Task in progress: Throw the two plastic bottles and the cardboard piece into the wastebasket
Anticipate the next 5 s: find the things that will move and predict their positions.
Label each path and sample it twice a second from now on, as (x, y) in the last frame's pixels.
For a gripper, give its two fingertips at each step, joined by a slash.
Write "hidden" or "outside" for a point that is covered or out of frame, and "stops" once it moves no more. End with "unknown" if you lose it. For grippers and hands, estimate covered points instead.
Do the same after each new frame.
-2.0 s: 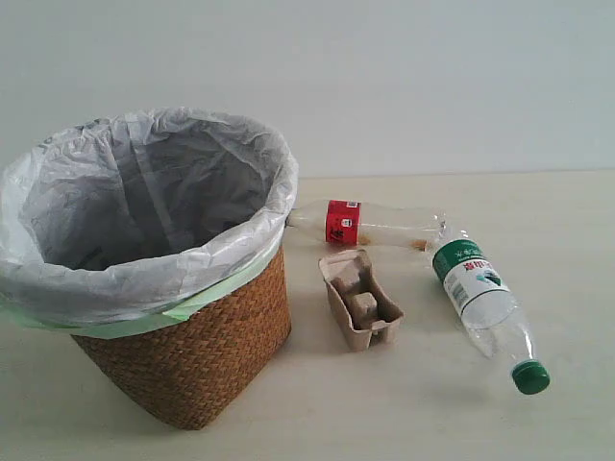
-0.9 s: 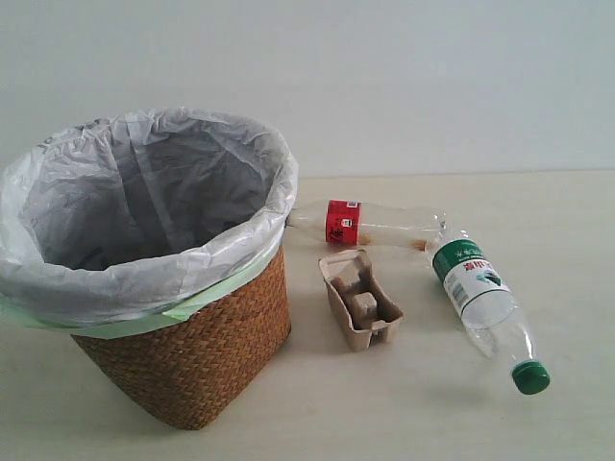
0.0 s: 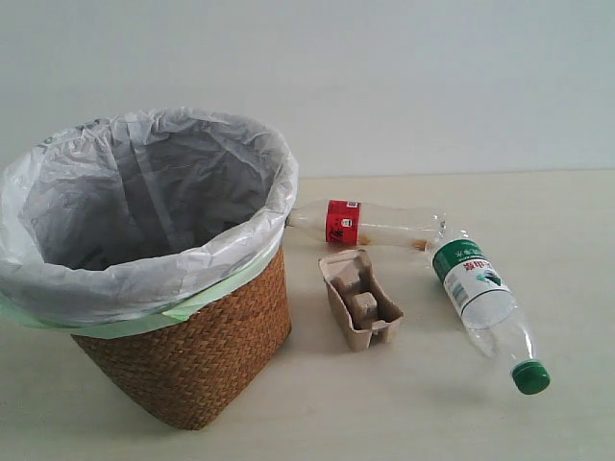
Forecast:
green-label water bottle: (483, 303) (483, 303) (483, 303) (483, 303) (484, 304) (485, 306) (505, 304) (582, 176) hidden hidden (234, 24)
robot's right gripper: outside (566, 159)/(568, 159) (496, 189)/(573, 174) (479, 267)/(553, 248) (460, 296)/(524, 279) (451, 322)/(499, 308) (478, 327)/(526, 312) (553, 214)/outside outside outside outside/(346, 27)

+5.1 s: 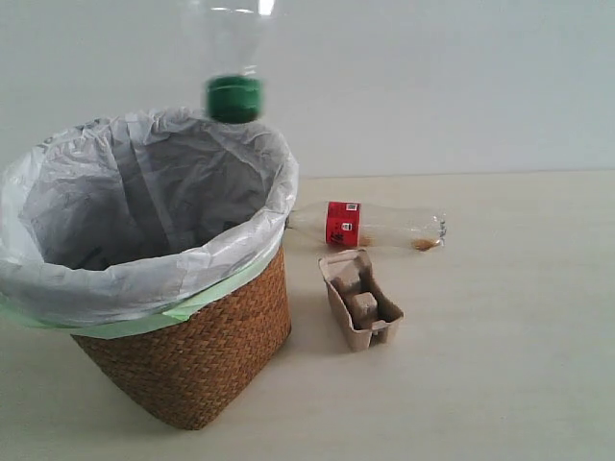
green-label water bottle: (234, 24) (183, 245) (195, 246) stops
brown cardboard tray piece: (360, 300) (360, 300) (360, 300) (360, 300) (360, 300) (360, 300) (364, 298) (382, 292) (466, 278) (573, 276) hidden
robot's right gripper: outside (310, 34)/(411, 29) (360, 236)/(436, 203) (344, 258)/(415, 230) (336, 285)/(396, 260) (332, 302)/(389, 275) (332, 315)/(386, 289) (365, 311)/(386, 299) (436, 277)/(462, 270) (556, 260)/(587, 258) (510, 233)/(540, 232)

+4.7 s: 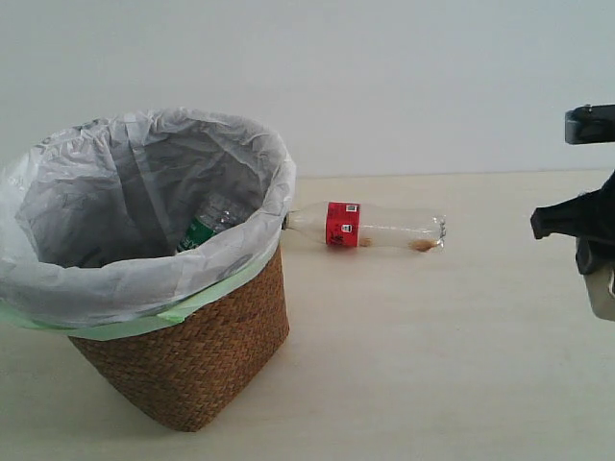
red-label cola bottle: (368, 227) (368, 227) (368, 227) (368, 227) (368, 227) (368, 227) (359, 223) (359, 220) (366, 181) (399, 159) (495, 176)
robot's right gripper: (585, 264)/outside (294, 93)/(357, 102) (367, 52)/(428, 41) (444, 137)/(506, 118) (409, 164)/(447, 148) (357, 223)/(377, 195) (362, 239)/(381, 209) (364, 250)/(378, 229) (367, 204)/(391, 188) (376, 191)/(411, 179) (439, 245)/(482, 236)

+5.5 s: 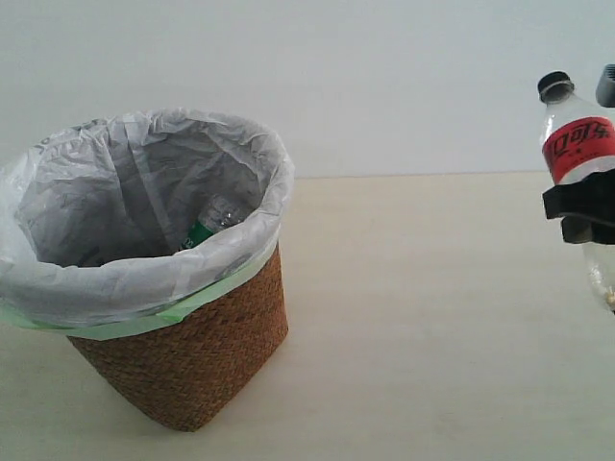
green-label water bottle: (197, 246) (177, 242) (180, 244) stops
red-label cola bottle: (594, 192) (94, 240) (83, 262) (77, 276) stops
robot's right gripper: (569, 230)/outside outside (430, 101)/(434, 99) (527, 248)/(532, 247) (595, 254)/(600, 253) (577, 218)/(581, 218) outside outside outside outside outside

